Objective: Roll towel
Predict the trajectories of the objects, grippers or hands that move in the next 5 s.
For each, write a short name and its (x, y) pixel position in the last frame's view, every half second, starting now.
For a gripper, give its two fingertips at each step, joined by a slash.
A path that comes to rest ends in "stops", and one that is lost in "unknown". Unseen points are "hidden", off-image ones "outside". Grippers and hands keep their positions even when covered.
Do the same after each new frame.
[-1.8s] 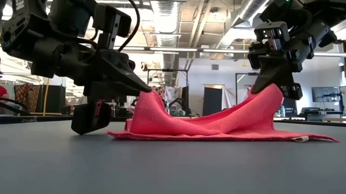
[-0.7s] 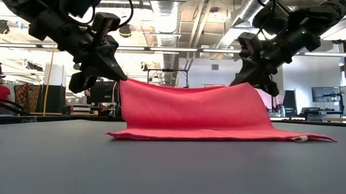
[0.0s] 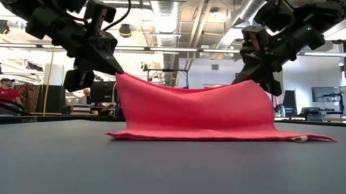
pink towel: (201, 114) (202, 115) (202, 117) (202, 116) (205, 118) (211, 121) (202, 118) (196, 116) stops
robot's left gripper: (123, 73)/(123, 73) (127, 74)/(127, 74) (125, 97)/(125, 97) (122, 90)/(122, 90) (102, 106)/(102, 106) (133, 102)/(133, 102) (126, 97)/(126, 97) (116, 86)/(116, 86) (119, 87)/(119, 87) (122, 85)/(122, 85) (106, 99)/(106, 99)
robot's right gripper: (235, 85)/(235, 86) (241, 89)/(242, 90) (244, 91)/(244, 92) (245, 93)/(245, 93) (244, 92)/(245, 93) (237, 92)/(237, 93) (234, 93)/(235, 93) (232, 89)/(232, 90) (235, 92)/(235, 92) (235, 92)/(235, 92) (233, 90)/(233, 90)

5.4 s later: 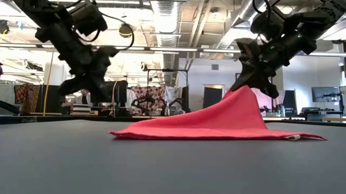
pink towel: (213, 124) (213, 124) (207, 127) stops
robot's left gripper: (109, 98)/(109, 98) (130, 77)/(130, 77) (127, 82)/(127, 82) (128, 91)/(128, 91) (134, 97)/(134, 97) (138, 90)/(138, 90) stops
robot's right gripper: (233, 90)/(233, 90) (231, 90)/(233, 92) (229, 90)/(238, 99) (239, 100)/(248, 107) (239, 100)/(247, 107) (235, 94)/(240, 100) (245, 93)/(245, 97) (242, 101)/(241, 103) (240, 99)/(239, 100) (243, 101)/(243, 103) (243, 99)/(242, 102)

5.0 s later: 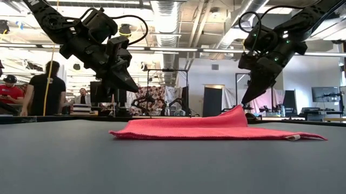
robot's left gripper: (138, 89)/(138, 89) (137, 89)/(137, 89) (137, 89)/(137, 89) (135, 92)/(135, 92) (128, 104)/(128, 104) (132, 116)/(135, 111) (130, 120)/(137, 114) (130, 120)/(136, 114) (137, 124)/(143, 117) (140, 121)/(140, 121) (146, 111)/(146, 111)
robot's right gripper: (243, 99)/(242, 102) (238, 111)/(238, 113) (231, 99)/(232, 101) (230, 121)/(233, 125) (225, 120)/(225, 121) (223, 119)/(224, 121) (222, 119)/(224, 121) (222, 120)/(224, 121) (221, 119)/(222, 121) (222, 120)/(223, 121) (219, 117)/(219, 117)

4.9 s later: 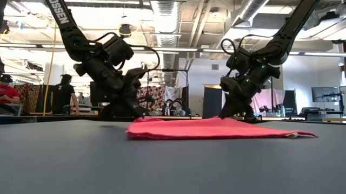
pink towel: (208, 128) (201, 124) (202, 120) (215, 123) (220, 122) (227, 122) (232, 124) stops
robot's left gripper: (143, 116)/(143, 116) (149, 92)/(149, 92) (146, 88)/(146, 88) (145, 84)/(145, 84) (145, 85)/(145, 85) (144, 87)/(144, 87) (142, 91)/(142, 91) (139, 94)/(139, 94) (135, 97)/(135, 97) stops
robot's right gripper: (220, 117)/(220, 117) (217, 110)/(217, 110) (232, 107)/(233, 107) (233, 96)/(233, 97) (252, 92)/(252, 92) (271, 94)/(271, 95) (289, 100)/(291, 103) (298, 115)/(305, 121) (295, 115)/(302, 122) (309, 115)/(321, 122) (327, 116)/(343, 123)

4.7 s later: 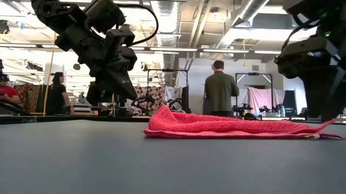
robot's left gripper: (135, 97)/(135, 97) (135, 97)/(135, 97) (135, 96)/(135, 96) (137, 94)/(137, 94) (139, 102)/(141, 96) (147, 114)/(148, 112) (154, 111)/(156, 108) (155, 115)/(158, 111) (154, 129)/(156, 126) (172, 106)/(172, 106) (185, 77)/(185, 77)
robot's right gripper: (314, 116)/(328, 122) (316, 114)/(331, 122) (322, 117)/(327, 119) (316, 117)/(324, 120) (320, 120)/(334, 120) (321, 121)/(335, 120) (322, 121)/(336, 120) (319, 120)/(333, 119) (321, 120)/(335, 119) (322, 120)/(336, 119) (328, 120)/(339, 116)

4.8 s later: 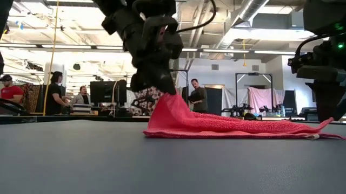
pink towel: (228, 125) (225, 124) (224, 124) (232, 129) (230, 129) (224, 129) (224, 132) stops
robot's left gripper: (175, 93)/(175, 93) (194, 54)/(194, 54) (163, 92)/(163, 92) (145, 136)/(145, 136) (163, 113)/(169, 107) (156, 111)/(172, 94) (179, 86)/(198, 64) (162, 107)/(173, 97) (134, 118)/(135, 115) (140, 118)/(140, 115) (139, 118)/(141, 115)
robot's right gripper: (324, 120)/(337, 118) (331, 120)/(338, 115) (343, 120)/outside (337, 118)/outside (341, 119)/outside (342, 122)/(345, 116) (339, 132)/(342, 125) (316, 129)/(323, 129) (268, 87)/(282, 101) (284, 113)/(302, 125) (292, 132)/(307, 138)

